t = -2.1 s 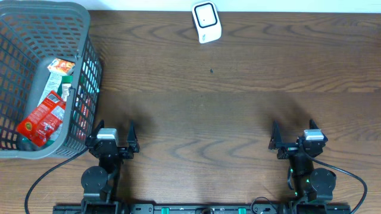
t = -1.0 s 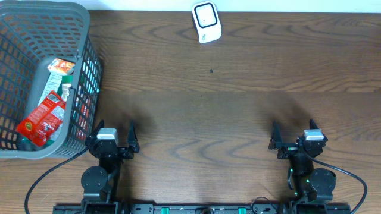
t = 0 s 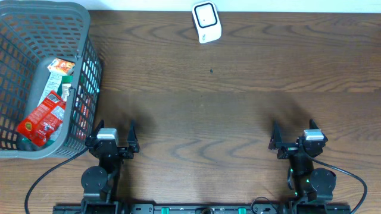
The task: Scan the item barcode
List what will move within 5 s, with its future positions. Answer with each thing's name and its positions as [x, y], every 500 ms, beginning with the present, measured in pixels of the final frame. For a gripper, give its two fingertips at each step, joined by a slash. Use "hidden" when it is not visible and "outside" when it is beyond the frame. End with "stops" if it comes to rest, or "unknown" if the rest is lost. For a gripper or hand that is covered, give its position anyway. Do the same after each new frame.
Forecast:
robot's left gripper: [104, 121]/[131, 122] [104, 121]/[131, 122] [104, 121]/[131, 122] [104, 121]/[131, 122] [104, 121]/[131, 122] [104, 121]/[131, 122] [104, 121]/[131, 122] [104, 121]/[131, 122] [104, 121]/[131, 122] [104, 121]/[131, 122] [107, 129]/[133, 128]

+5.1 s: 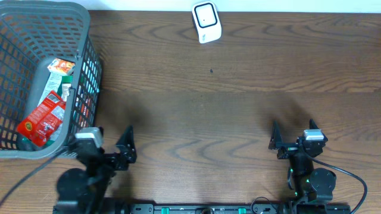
robot's left gripper: [102, 128]/[129, 127] [69, 91]/[105, 82] [6, 67]/[42, 52] outside outside outside outside outside/[1, 55] outside/[9, 57] outside/[17, 59] [0, 79]/[25, 64]

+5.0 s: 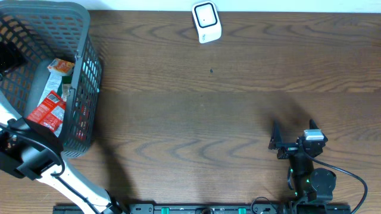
robot's left gripper: [0, 79]/[25, 64] [5, 80]/[29, 66] [7, 83]/[31, 68] [20, 79]/[44, 65] [46, 78]/[74, 69] [56, 95]/[82, 86] [64, 102]/[87, 94] [63, 95]/[79, 90] [25, 72]/[56, 63] [48, 87]/[77, 79] [64, 95]/[85, 89]

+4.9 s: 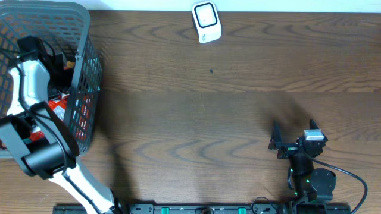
small jar with green lid: [65, 87] hidden [20, 46] [61, 63] [120, 78] [176, 87] [201, 98] [203, 99] [204, 99] [202, 99] [207, 99]
robot's left gripper: [61, 95]/[87, 87] [61, 88]/[77, 83] [12, 57]/[36, 49] [53, 76]/[78, 69] [113, 83]/[137, 83] [166, 94]/[186, 96] [194, 103]/[211, 106] [195, 105]/[212, 108] [194, 105]/[212, 108] [190, 101]/[214, 106] [169, 75]/[197, 79]

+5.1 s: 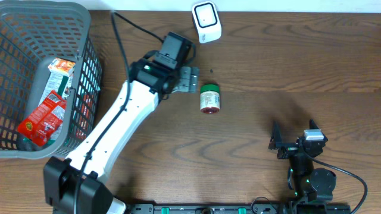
robot's left gripper: [158, 75]/[187, 78] [131, 81]/[161, 82] [131, 81]/[161, 82] [132, 81]/[161, 82] [149, 87]/[178, 88] stops

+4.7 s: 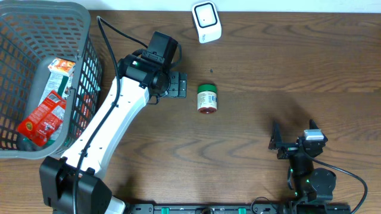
robot's left gripper: [151, 87]/[179, 88] [151, 87]/[179, 88] [154, 85]/[183, 85] [154, 85]/[183, 85] [154, 85]/[183, 85] [141, 82]/[169, 79] [111, 82]/[140, 73] [96, 83]/[128, 73] [95, 100]/[128, 90] stops

